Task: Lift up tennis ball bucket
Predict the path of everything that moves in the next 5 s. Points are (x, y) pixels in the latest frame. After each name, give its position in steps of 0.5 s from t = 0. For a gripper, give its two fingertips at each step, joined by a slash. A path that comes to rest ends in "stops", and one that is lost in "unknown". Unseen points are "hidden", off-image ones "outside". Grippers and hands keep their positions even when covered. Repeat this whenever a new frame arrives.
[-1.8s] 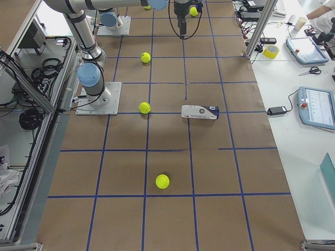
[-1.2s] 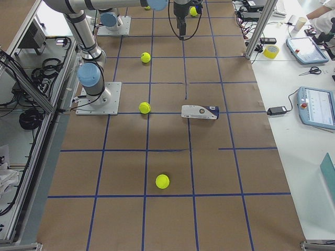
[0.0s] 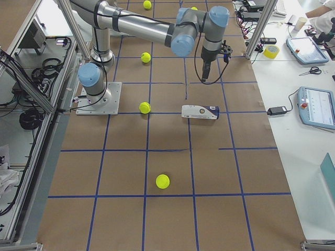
white and blue tennis ball can: (200, 112) (200, 112) (200, 112) (200, 112) (200, 112) (200, 112) (201, 109) (203, 97) (198, 80) (194, 62) (190, 46)
robot's right gripper: (208, 78)/(207, 90) (212, 98)/(211, 110) (206, 103)/(205, 115) (202, 107)/(201, 119) (199, 109)/(199, 120) (199, 110)/(199, 120) (199, 110)/(200, 118) (201, 96)/(204, 104) (197, 72)/(204, 77) (191, 54)/(200, 56) (182, 42)/(191, 42)

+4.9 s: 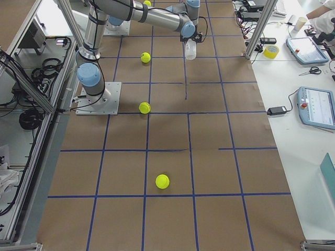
white and blue tennis ball can: (191, 47) (188, 46) (186, 45) (184, 44) stops
robot's left gripper: outside outside outside outside outside outside outside outside (185, 7)/(187, 5) (184, 18)/(186, 15) (182, 26)/(184, 23)
robot's right gripper: (183, 43)/(192, 43) (178, 43)/(187, 41) (179, 44)/(188, 43) (178, 46)/(188, 45) (178, 45)/(189, 44) (180, 38)/(192, 38) (184, 34)/(197, 37) (185, 33)/(198, 38) (182, 30)/(192, 37) (181, 27)/(187, 36) (181, 28)/(183, 37)

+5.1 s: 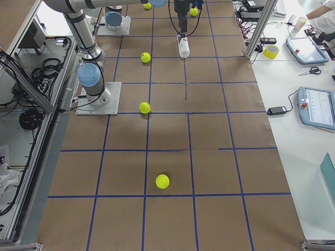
white and blue tennis ball can: (183, 45) (183, 45) (183, 45) (185, 44) (187, 41) (194, 34) (202, 26) (203, 26) (203, 26) stops
robot's left gripper: (182, 28)/(184, 24) (182, 33)/(184, 30) (182, 36)/(184, 33) (182, 37)/(183, 35) (187, 34)/(187, 34) (199, 25)/(199, 25) (205, 15)/(205, 15) (205, 17)/(205, 17) (205, 22)/(205, 22) (204, 24)/(204, 26) (201, 17)/(204, 24)

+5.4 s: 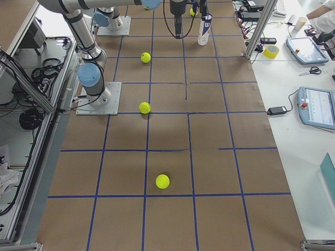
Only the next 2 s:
robot's left gripper: (200, 8)/(202, 15) outside outside outside outside
robot's right gripper: (178, 28)/(178, 39) (178, 28)/(178, 39) (179, 25)/(179, 36) (183, 23)/(183, 34) (185, 22)/(185, 33)

